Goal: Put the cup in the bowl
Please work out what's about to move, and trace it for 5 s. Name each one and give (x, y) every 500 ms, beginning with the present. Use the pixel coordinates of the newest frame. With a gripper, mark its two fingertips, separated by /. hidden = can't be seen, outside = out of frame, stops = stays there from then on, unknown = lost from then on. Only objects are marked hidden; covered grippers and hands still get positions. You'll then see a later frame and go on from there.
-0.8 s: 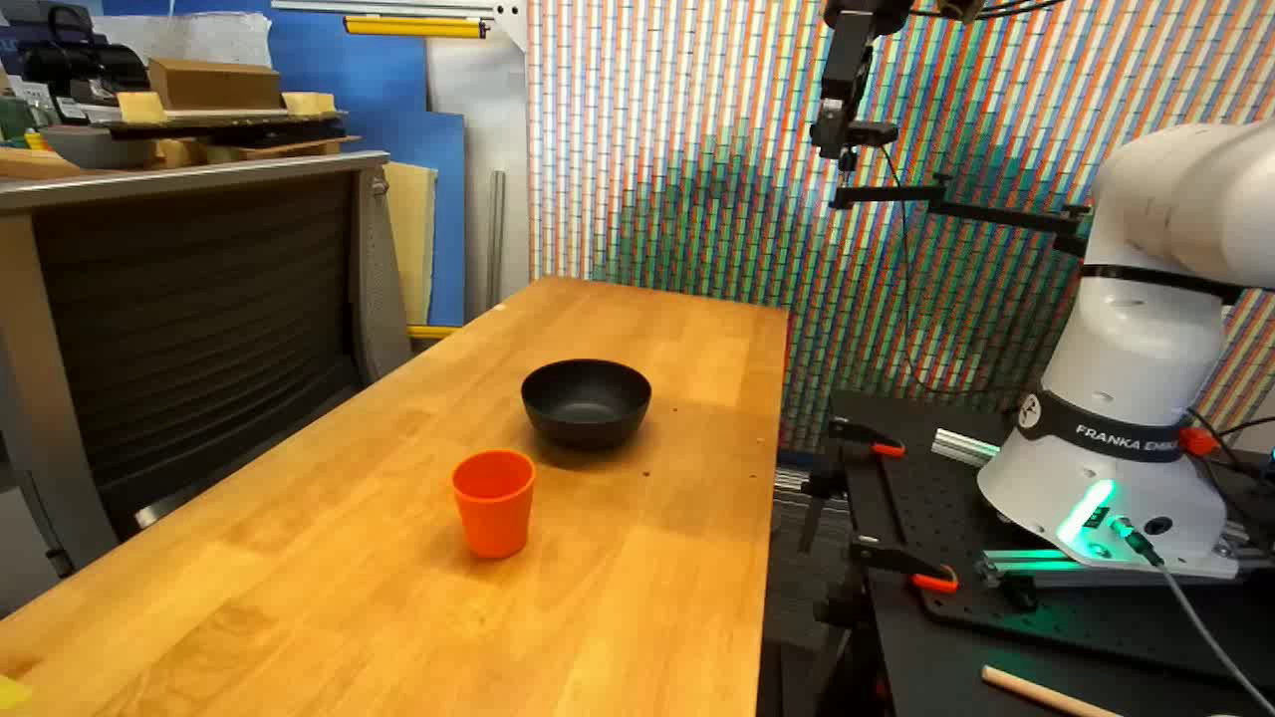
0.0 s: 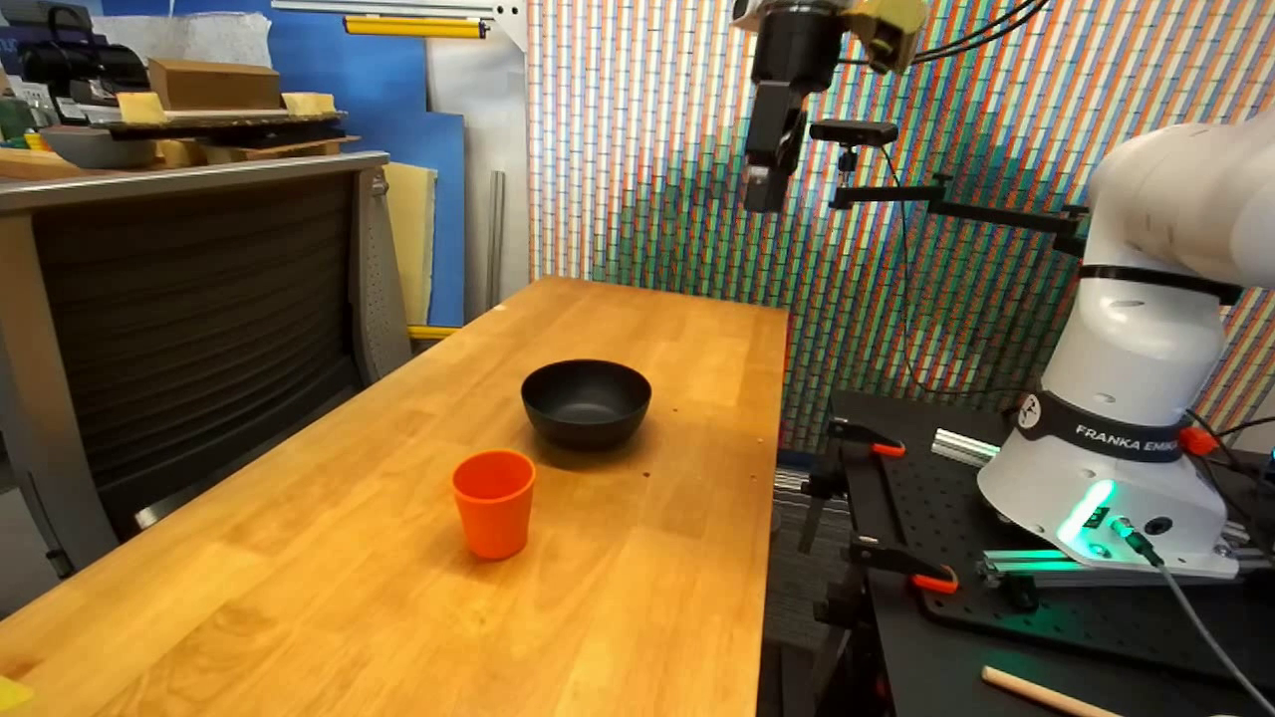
orange plastic cup: (494, 502) (494, 502) (494, 502) (494, 502) (496, 501) (500, 496) (503, 463) (548, 380) (608, 341) (621, 381) (603, 392)
gripper: (770, 212)/(755, 213) (680, 310)/(657, 333) (588, 368)/(553, 405) (542, 403)/(503, 445) (544, 437)/(511, 477) (538, 475)/(526, 488) (532, 462)/(529, 465) (564, 331)/(560, 333) (642, 320)/(638, 321) (650, 365)/(646, 367) (626, 379)/(622, 380)

